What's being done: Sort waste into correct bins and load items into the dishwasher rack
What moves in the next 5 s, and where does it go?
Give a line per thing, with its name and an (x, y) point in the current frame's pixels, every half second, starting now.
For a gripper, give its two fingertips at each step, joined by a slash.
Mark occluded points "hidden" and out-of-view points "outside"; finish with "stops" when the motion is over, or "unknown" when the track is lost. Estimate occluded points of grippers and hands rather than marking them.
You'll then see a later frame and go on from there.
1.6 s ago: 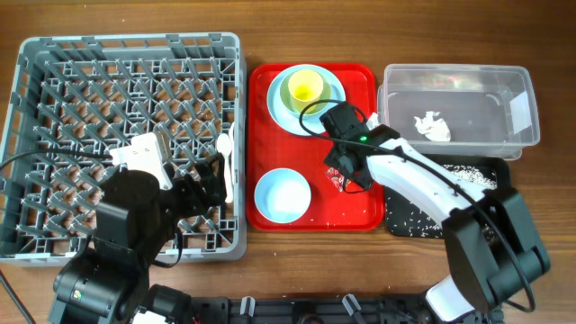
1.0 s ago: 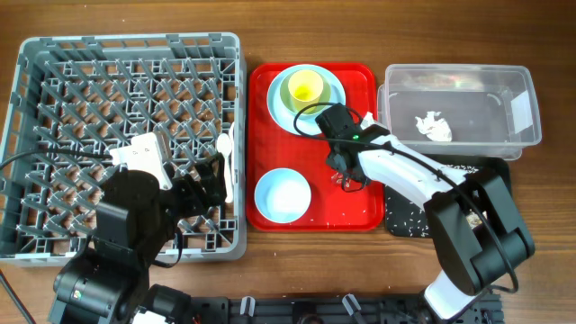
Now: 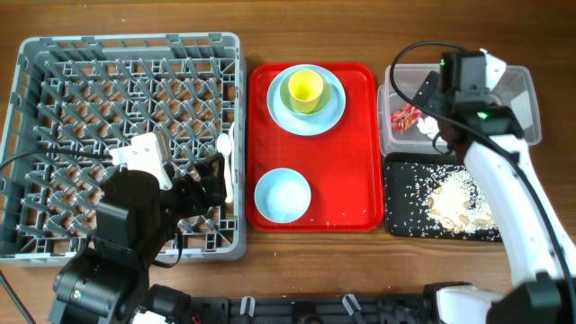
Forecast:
yellow cup: (305, 89) (305, 89) (305, 89) (305, 89) (305, 89) (306, 91) (307, 93) (271, 78) (234, 62) (207, 54) (209, 74)
robot's left gripper: (173, 166)/(220, 156) (173, 166)/(220, 156) (173, 164)/(220, 155) (187, 150)/(230, 145) (274, 79)/(289, 77) (318, 84)/(331, 86) (316, 89)/(322, 90) (315, 91)/(315, 91) (269, 32)/(269, 32) (200, 38)/(200, 38) (204, 64)/(204, 63)
robot's right gripper: (435, 89)/(479, 111) (459, 89)/(518, 103) (497, 135)/(565, 154) (481, 167)/(546, 183) stops

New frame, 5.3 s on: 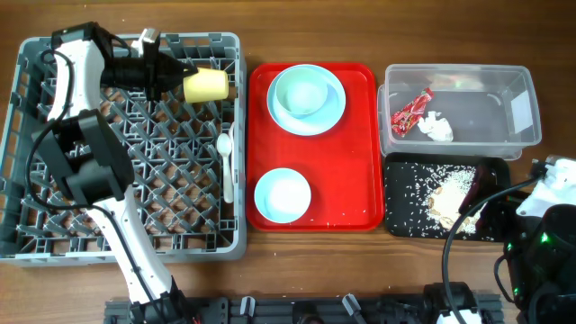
yellow cup: (206, 86) (190, 92) (190, 92) (190, 93) stops
pale green bowl: (301, 91) (301, 91) (301, 91) (301, 91) (301, 91) (301, 91) (301, 91) (301, 91) (299, 102) stops
robot's left gripper: (197, 73)/(197, 73) (158, 94)/(172, 66) (205, 57)/(212, 55) (201, 77)/(201, 77) (177, 83)/(177, 83) (175, 75)/(175, 75) (185, 49)/(194, 46) (298, 72)/(331, 74) (319, 109)/(323, 109) (315, 111)/(329, 114) (317, 118)/(320, 118)

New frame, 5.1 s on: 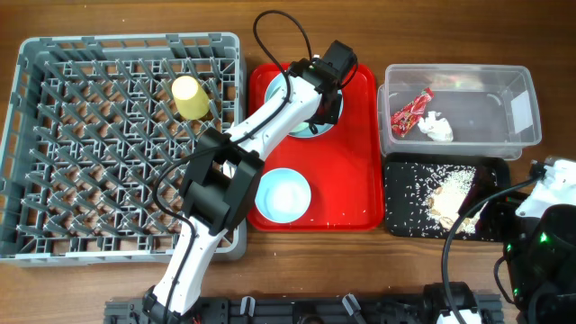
pale green bowl: (298, 107) (260, 124) (222, 140) (197, 150) (193, 148) (197, 146) (196, 150) (183, 159) (174, 167) stops
robot's left gripper: (317, 116)/(317, 116) (279, 87)/(279, 87) (220, 130)/(220, 130) (190, 146)/(190, 146) (190, 140)/(190, 139) (191, 132)/(191, 132) (181, 138)/(181, 138) (146, 158)/(138, 129) (139, 146)/(163, 122) (199, 157)/(199, 157) (147, 154)/(147, 154)

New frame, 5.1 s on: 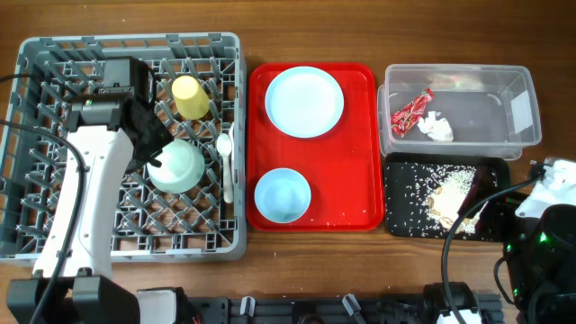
light blue plate: (304, 102) (304, 102) (304, 102) (282, 98) (240, 92) (198, 85) (207, 87) (214, 72) (218, 67) (218, 64) (221, 67)
robot's left gripper: (146, 153)/(146, 153) (258, 106)/(271, 103) (325, 122)/(343, 123) (331, 125)/(336, 126) (339, 87)/(339, 87) (205, 72)/(205, 72) (202, 62)/(202, 62) (204, 44)/(204, 44) (210, 34)/(210, 34) (214, 35)/(214, 35) (222, 39)/(222, 39)

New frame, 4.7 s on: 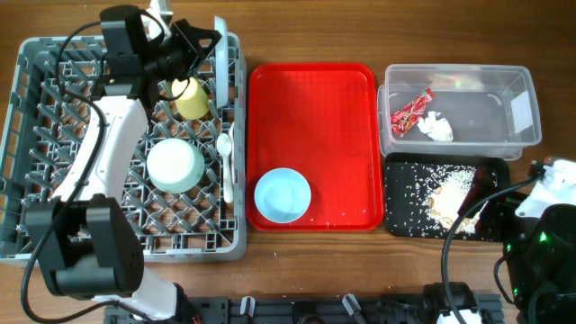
light blue bowl: (283, 195) (283, 195) (283, 195) (283, 195) (283, 195) (283, 197) (283, 194) (270, 166) (195, 138) (147, 112) (155, 118)
robot's left gripper: (220, 36)/(220, 36) (221, 48)/(221, 48) (207, 48)/(220, 38) (199, 49)/(215, 38) (270, 188)/(284, 188) (309, 205)/(321, 208) (306, 208)/(306, 208) (304, 175)/(304, 175) (196, 163)/(197, 163) (145, 98)/(145, 98) (135, 87)/(135, 87)

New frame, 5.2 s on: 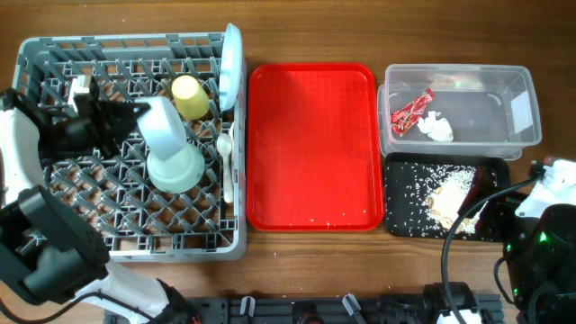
light blue bowl: (162, 127) (178, 182) (181, 192) (184, 203) (183, 207) (177, 213) (170, 216) stops
robot's left gripper: (150, 109)/(150, 109) (178, 167)/(179, 167) (196, 193)/(196, 193) (177, 182)/(177, 182) (173, 184)/(173, 183) (138, 176)/(146, 146) (149, 165)/(187, 151) (190, 205)/(190, 205) (182, 204)/(183, 204) (136, 198)/(136, 198) (151, 207)/(151, 207)

